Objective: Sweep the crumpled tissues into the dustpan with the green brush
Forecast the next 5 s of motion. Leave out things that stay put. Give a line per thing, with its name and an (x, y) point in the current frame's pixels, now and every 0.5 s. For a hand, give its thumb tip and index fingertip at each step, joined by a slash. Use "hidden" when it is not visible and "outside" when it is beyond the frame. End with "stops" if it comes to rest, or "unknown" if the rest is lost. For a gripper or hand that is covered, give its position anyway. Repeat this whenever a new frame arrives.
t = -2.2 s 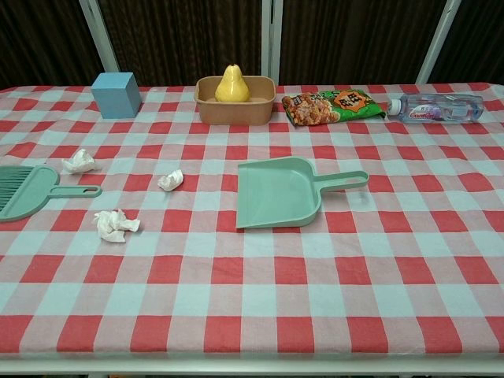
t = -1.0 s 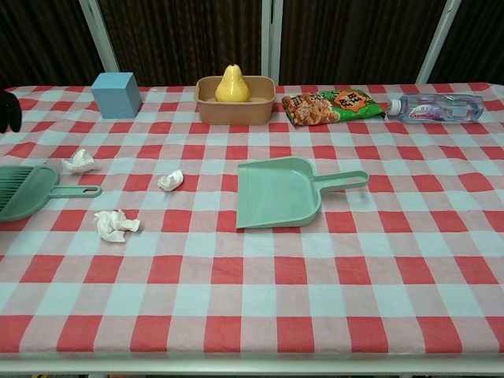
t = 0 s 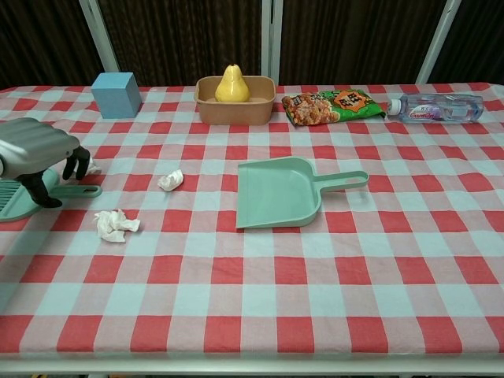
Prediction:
green hand brush: (33, 191) (33, 191) (33, 189) (21, 173) (4, 155) (2, 159) (2, 160) (1, 158) (1, 153) (41, 154) (120, 158)
green dustpan: (287, 191) (287, 191) (287, 191) (287, 191) (287, 191) (287, 191) (287, 191) (288, 187) (291, 179) (300, 175) (290, 180)
left robot hand: (61, 204)/(79, 178) (60, 201)/(75, 181) (62, 197)/(74, 180) (46, 179)/(51, 163) (21, 162)/(19, 145) (17, 169)/(15, 151) (18, 170)/(15, 152) (17, 165)/(14, 149) (15, 158)/(12, 142) (65, 147)/(63, 133) (144, 145)/(141, 132)
right robot hand: outside outside outside outside (464, 171)/(439, 130) (380, 187)/(359, 156) (349, 189)/(335, 168) (341, 185)/(329, 168) (344, 178)/(333, 161) (352, 169)/(341, 153) (342, 172)/(330, 156)

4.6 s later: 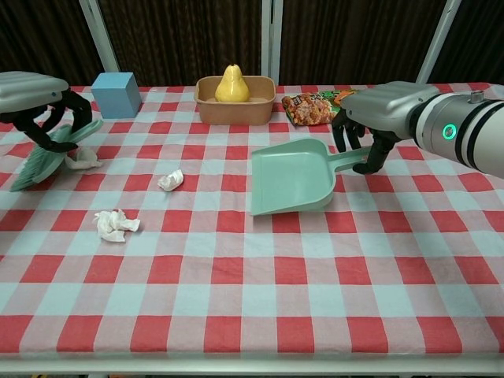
green hand brush: (50, 155) (137, 159) (192, 161) (162, 140) (118, 166) (143, 161) (181, 147) (192, 137) (180, 138) (235, 150) (266, 148)
green dustpan: (301, 175) (287, 181) (282, 180) (285, 182) (288, 183) (287, 184) (287, 183) (292, 176) (280, 173) (271, 173) (272, 174)
crumpled white tissue: (83, 158) hidden hidden (202, 161) (202, 161) (202, 161) (203, 162) (203, 163) (210, 164) (246, 172) (277, 168)
small crumpled white tissue: (171, 180) (171, 180) (191, 192) (186, 185) (186, 185) (193, 183) (206, 181) (227, 178) (232, 180) (259, 188) (285, 187)
large crumpled white tissue: (116, 225) (116, 225) (119, 226) (119, 226) (119, 226) (150, 208) (185, 190) (206, 188) (212, 189) (243, 193) (271, 192)
left robot hand: (76, 146)/(75, 132) (161, 144)/(157, 132) (215, 144)/(211, 133) (183, 121)/(179, 109) (141, 145)/(133, 134) (165, 139)/(156, 129) (202, 123)/(193, 115) (211, 110)/(201, 101) (199, 111)/(189, 103) (253, 119)/(244, 111) (282, 115)/(272, 107)
right robot hand: (354, 168)/(342, 152) (339, 173)/(327, 158) (332, 172)/(321, 157) (335, 173)/(323, 157) (339, 173)/(327, 158) (338, 174)/(325, 159) (337, 173)/(325, 157) (341, 166)/(330, 151) (328, 167)/(318, 151) (319, 167)/(310, 152) (320, 170)/(311, 154)

